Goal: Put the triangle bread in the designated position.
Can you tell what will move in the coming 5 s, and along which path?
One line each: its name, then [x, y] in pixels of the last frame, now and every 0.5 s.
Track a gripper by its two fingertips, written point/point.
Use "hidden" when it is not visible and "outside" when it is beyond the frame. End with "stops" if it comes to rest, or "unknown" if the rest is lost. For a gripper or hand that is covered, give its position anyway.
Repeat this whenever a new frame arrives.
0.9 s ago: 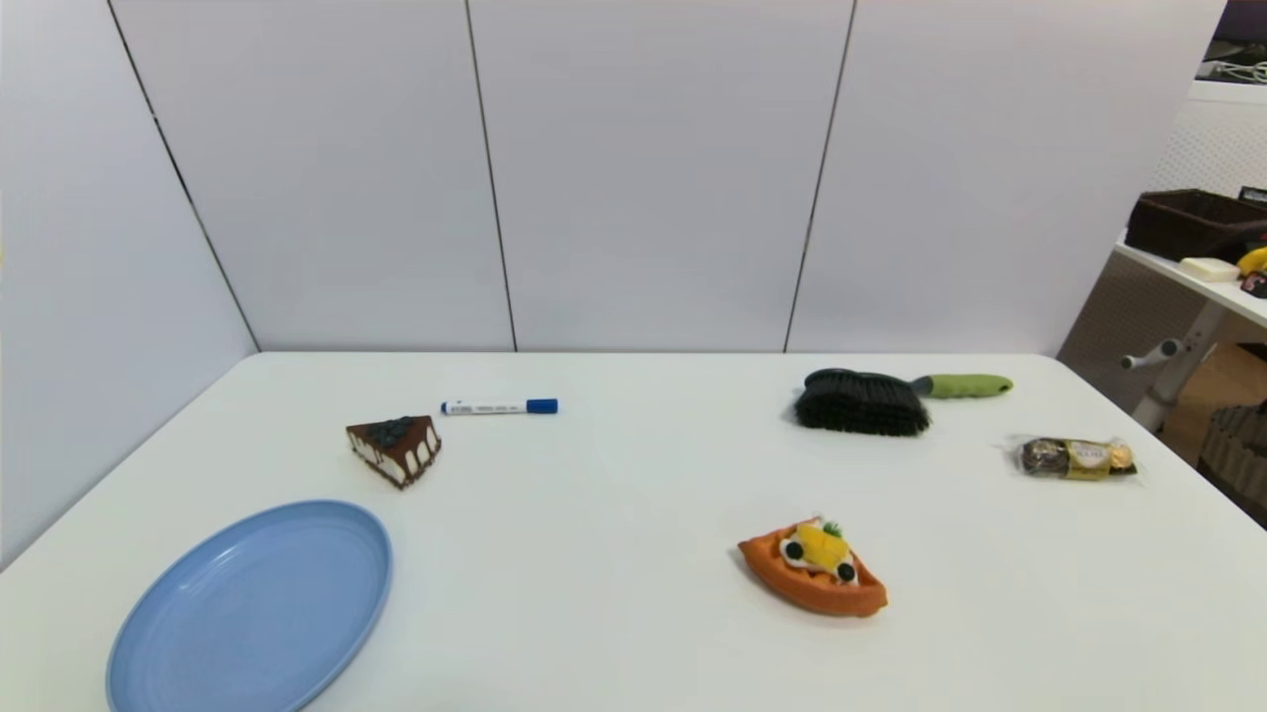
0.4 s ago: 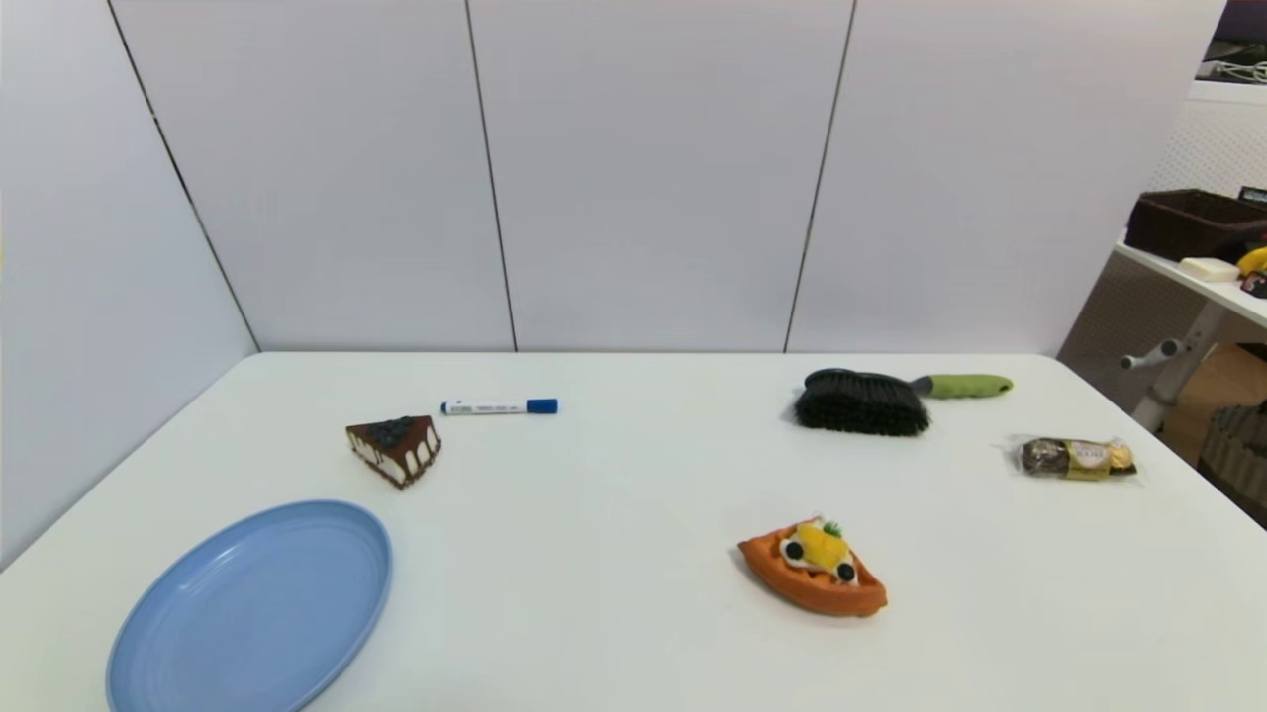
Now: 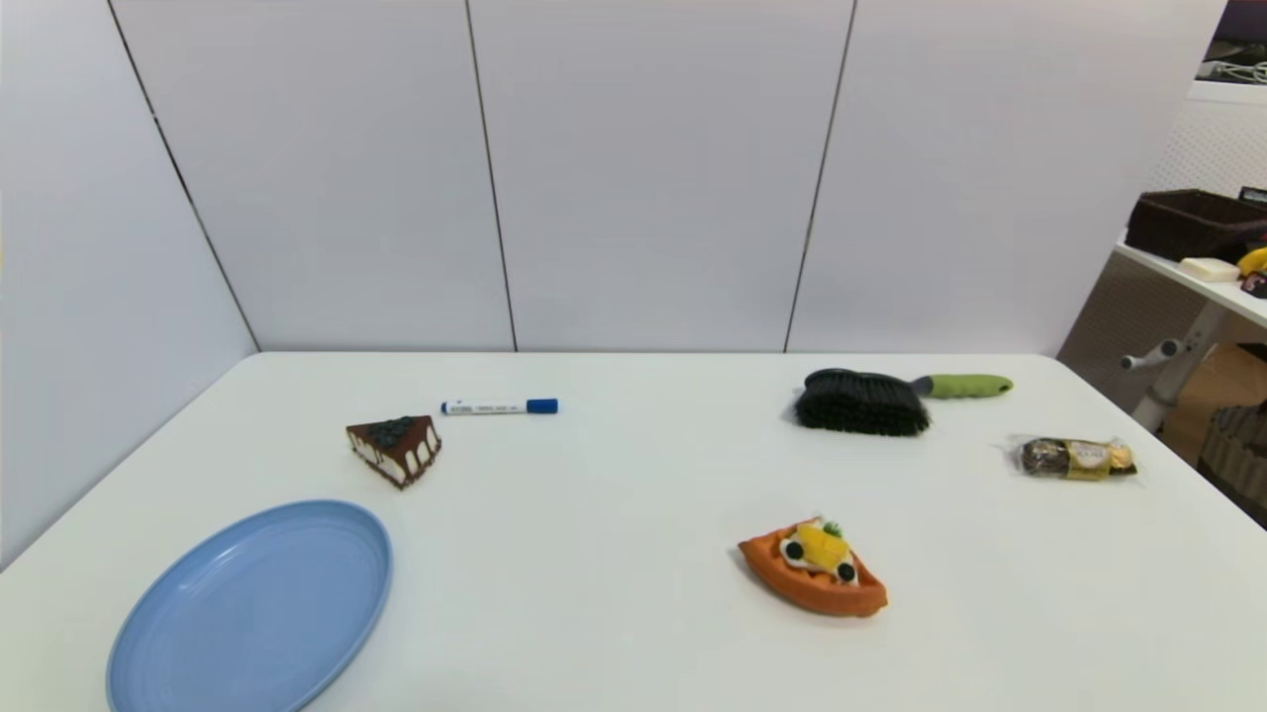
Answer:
orange triangular waffle bread with fruit topping: [814, 568] [814, 568] [814, 568] [814, 568] [814, 568] [821, 574] [829, 569] [729, 455] [536, 310] [299, 276] [294, 375]
robot's left gripper: outside [130, 433]/[254, 540] [604, 368]/[679, 479] [766, 511]/[829, 644] [790, 523]/[848, 647] [792, 543]/[841, 646] [798, 572]/[824, 626] [742, 457]/[770, 500] [502, 299]/[532, 322] [253, 289]/[294, 302] [253, 393]/[289, 400]

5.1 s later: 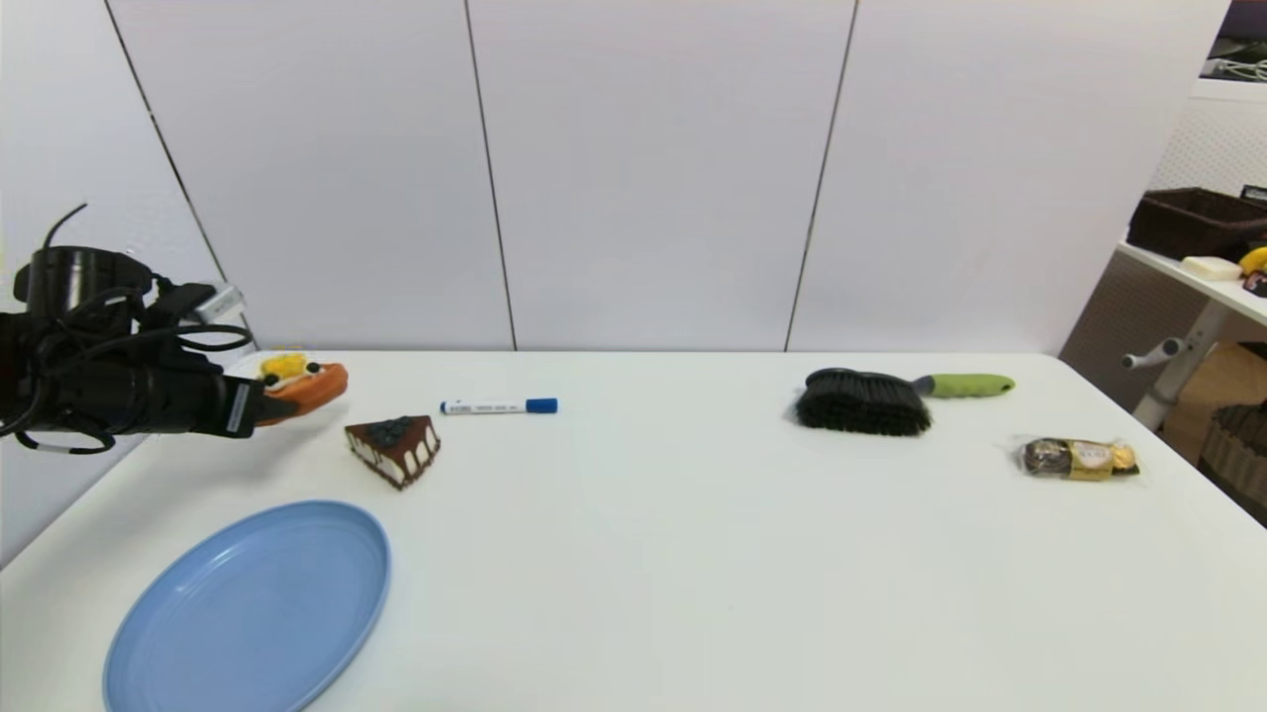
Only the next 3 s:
orange triangular waffle bread with fruit topping: [293, 388] [299, 424] [299, 435] stops
robot's left gripper: [255, 402]/[292, 408] [259, 435]/[304, 442] [235, 448]/[303, 458] [143, 485]/[245, 508] [22, 663]/outside outside outside

